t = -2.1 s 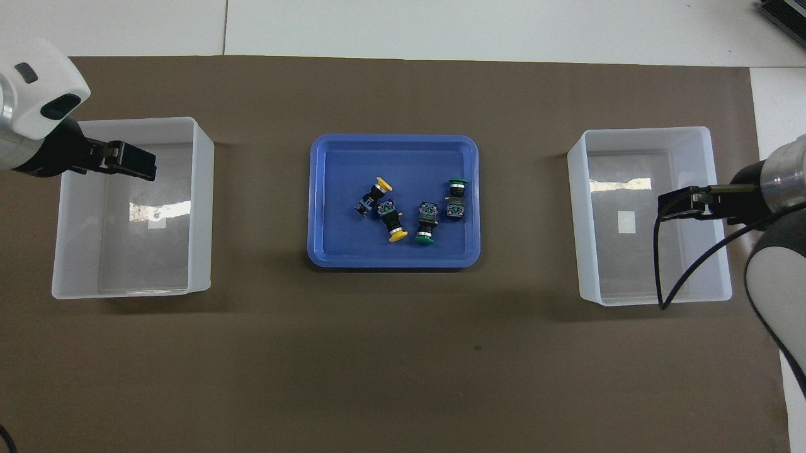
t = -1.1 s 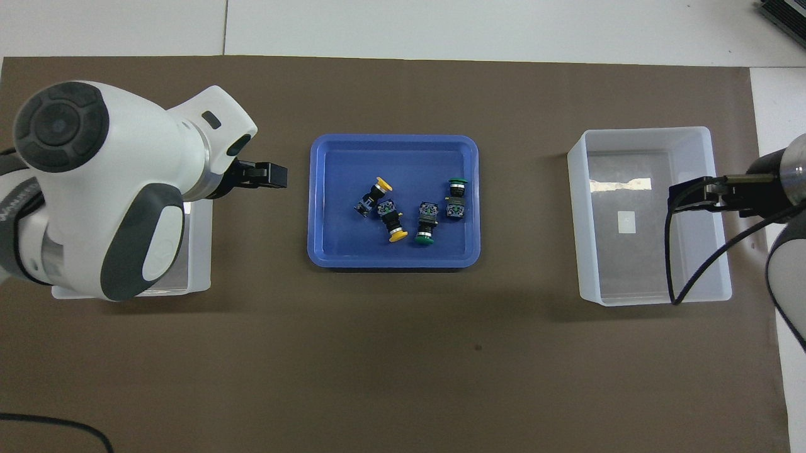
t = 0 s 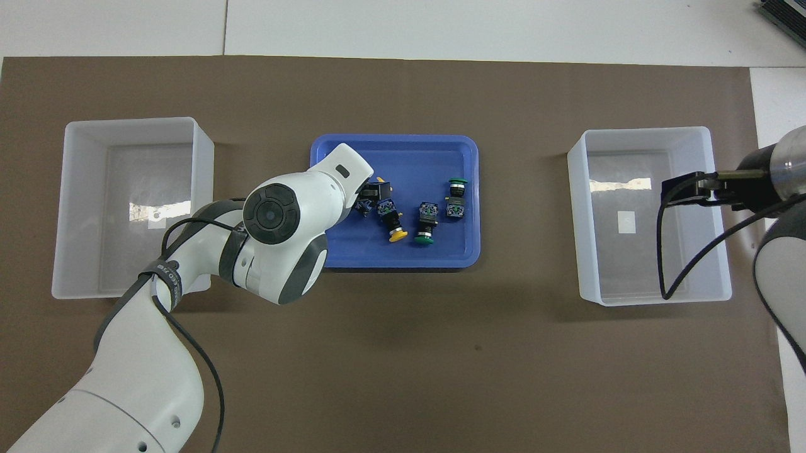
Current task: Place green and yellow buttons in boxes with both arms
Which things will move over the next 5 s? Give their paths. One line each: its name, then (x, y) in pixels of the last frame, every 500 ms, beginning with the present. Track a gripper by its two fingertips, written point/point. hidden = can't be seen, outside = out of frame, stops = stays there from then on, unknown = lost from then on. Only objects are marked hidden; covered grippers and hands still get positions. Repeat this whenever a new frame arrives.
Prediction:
yellow push button: (374, 195) hidden hidden hidden (339, 167) (252, 144) (156, 146) (160, 176) (165, 181) stops
green push button: (427, 223) (427, 223) (429, 220) (431, 219) (431, 219) (431, 219) hidden hidden hidden hidden (557, 189)
robot's left gripper: (379, 186)/(337, 188) (393, 198)/(357, 198) (386, 195)/(370, 195) (381, 191)/(365, 191) (344, 156)/(327, 159) (211, 136)/(192, 139) (152, 140)/(133, 140) (172, 182)/(155, 182) (180, 183)/(156, 183) (171, 161)/(123, 163) (164, 166)/(106, 168)
robot's right gripper: (733, 202)/(666, 200) (686, 190)/(622, 191) (626, 184)/(567, 186) (539, 197)/(487, 197) (506, 209)/(457, 207) (470, 223)/(425, 221) (462, 229)/(419, 226) (457, 231)/(417, 226) (446, 232)/(427, 229) (474, 217)/(458, 214) (563, 205)/(544, 204)

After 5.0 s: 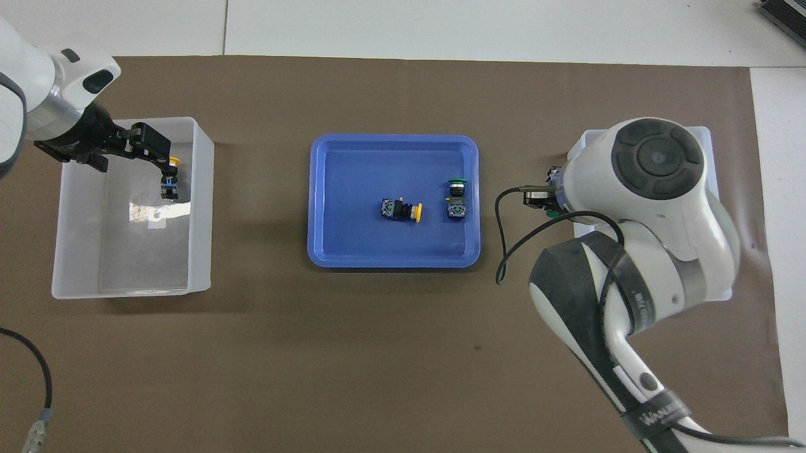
green push button: (557, 189) (612, 203) (641, 226) (636, 242) (631, 247) (628, 249) (628, 249) hidden (628, 249) stops
robot's left gripper: (165, 168)/(107, 169) (134, 186)/(61, 186) (155, 210)/(88, 211) (130, 219)/(64, 219) (125, 213)/(59, 213) (146, 208)/(84, 210) (184, 200)/(122, 207) (261, 178)/(209, 203) (281, 167)/(234, 196) (281, 164)/(235, 194) (282, 158)/(236, 188)
robot's right gripper: (571, 205)/(552, 204) (646, 217)/(629, 221) (656, 244)/(641, 248) (647, 251)/(632, 255) (661, 247)/(622, 257) (685, 221)/(636, 233) (632, 192)/(580, 204) (519, 178)/(470, 188) (481, 183)/(438, 192) (470, 194)/(435, 201) (466, 201)/(438, 206)

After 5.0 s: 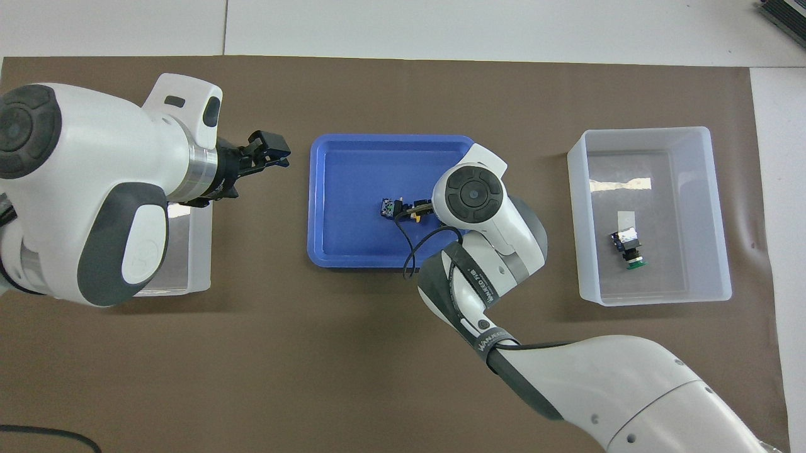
green push button: hidden hidden hidden (536, 164) (649, 190) (662, 207) (651, 213) stops
robot's left gripper: (282, 159)/(236, 188) (282, 157)/(237, 187) (286, 145)/(245, 181) (323, 137)/(292, 180) (376, 159)/(345, 195) (388, 166)/(369, 207) (402, 178)/(386, 218) (404, 189)/(391, 229) (403, 193)/(392, 226) (401, 198)/(395, 217) (401, 185)/(394, 205)
robot's right gripper: (467, 200)/(437, 206) (462, 202)/(443, 205) (506, 173)/(484, 174) (607, 177)/(584, 179) (679, 203)/(659, 213) (676, 213)/(658, 224) (661, 211)/(644, 221) (667, 209)/(638, 227) (690, 198)/(648, 218) (700, 192)/(647, 199) (702, 189)/(640, 188)

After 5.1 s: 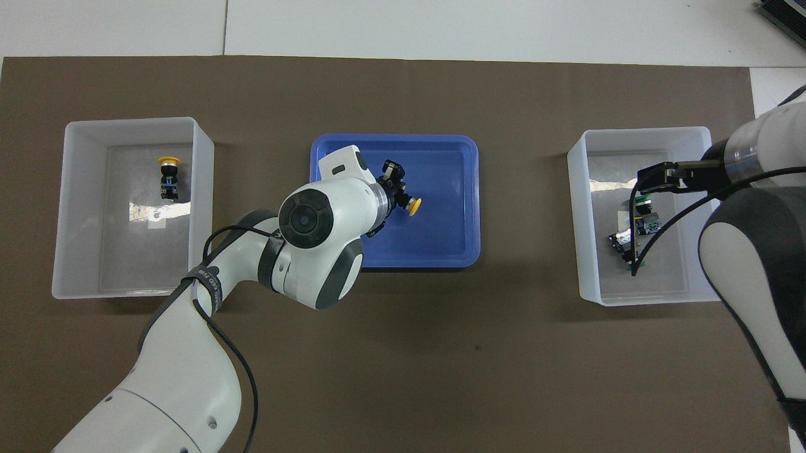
yellow push button: (402, 199) (370, 165) (279, 146) (170, 149) (117, 156) (111, 181) (124, 193) (133, 195) stops
robot's left gripper: (398, 176)/(389, 197) (328, 135)/(316, 156) (221, 133)/(200, 147) (151, 138)/(127, 143) (119, 155)/(95, 155) (128, 180)/(106, 180) (141, 190)/(120, 190) (151, 175)/(115, 174) (149, 165)/(107, 166) (125, 179)/(71, 179) (131, 216)/(72, 216)
robot's right gripper: (712, 189)/(648, 187) (743, 201)/(673, 199) (731, 219)/(664, 216) stops

